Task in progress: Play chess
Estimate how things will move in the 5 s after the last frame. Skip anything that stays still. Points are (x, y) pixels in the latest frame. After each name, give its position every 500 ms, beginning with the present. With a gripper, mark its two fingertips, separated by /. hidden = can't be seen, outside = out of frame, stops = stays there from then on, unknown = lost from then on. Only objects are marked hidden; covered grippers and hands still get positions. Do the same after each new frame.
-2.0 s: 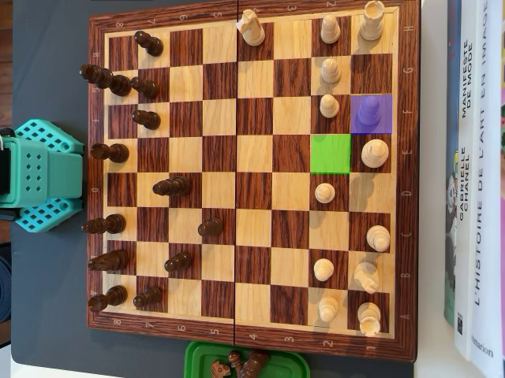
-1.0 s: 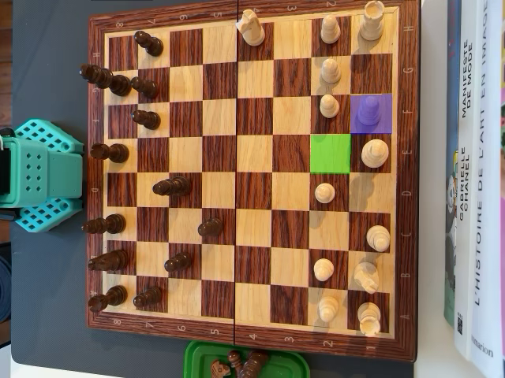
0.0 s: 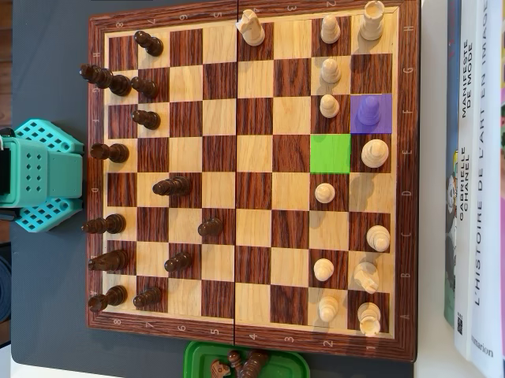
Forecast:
gripper: outside outside outside outside outside (116, 98)/(121, 136) (158, 100)/(165, 129) (215, 78)/(223, 105) (275, 73)/(283, 99) (318, 80)/(326, 107) (339, 79)/(347, 105)

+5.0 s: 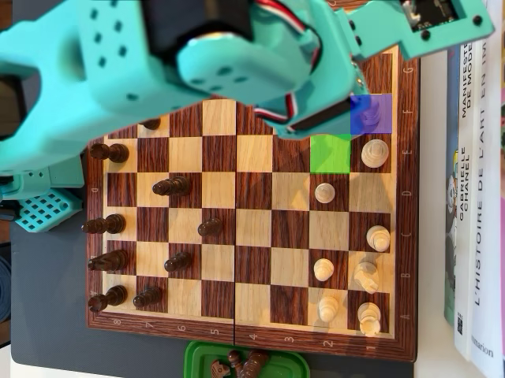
gripper: (339, 79)/(347, 105) (348, 80)/(356, 105) (362, 85)/(369, 110) (371, 82)/(378, 108) (367, 86)/(374, 111) (367, 86)/(369, 94) (367, 86)/(368, 91) (368, 84)/(369, 89) (344, 84)/(345, 90) (310, 107)/(312, 112) (320, 130)/(321, 135)

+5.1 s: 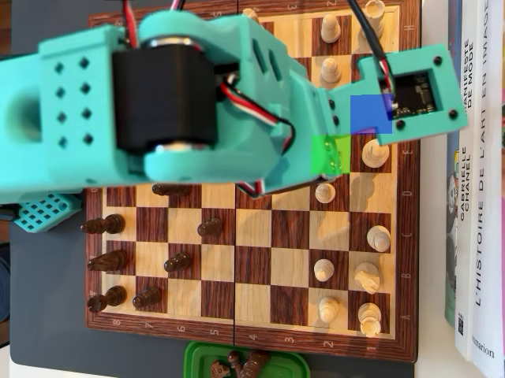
gripper: (325, 132)/(326, 137) (326, 133)/(327, 138) (326, 131)/(326, 136) (326, 131)/(326, 136) (326, 131)/(327, 137) (326, 133)/(328, 147) (319, 134)/(321, 150) (317, 134)/(320, 153) (323, 129)/(327, 154) (301, 128)/(305, 158) (257, 156)/(258, 193)

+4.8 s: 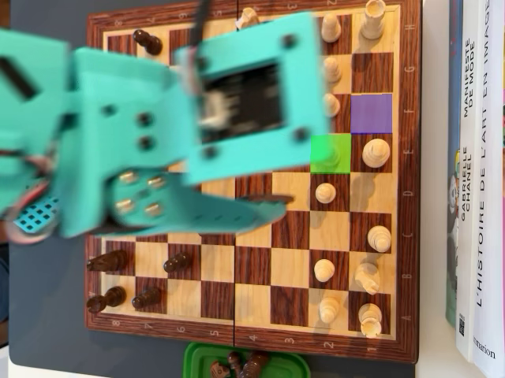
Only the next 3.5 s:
gripper: (275, 148)/(277, 182) (217, 153)/(216, 197) outside outside outside outside outside outside

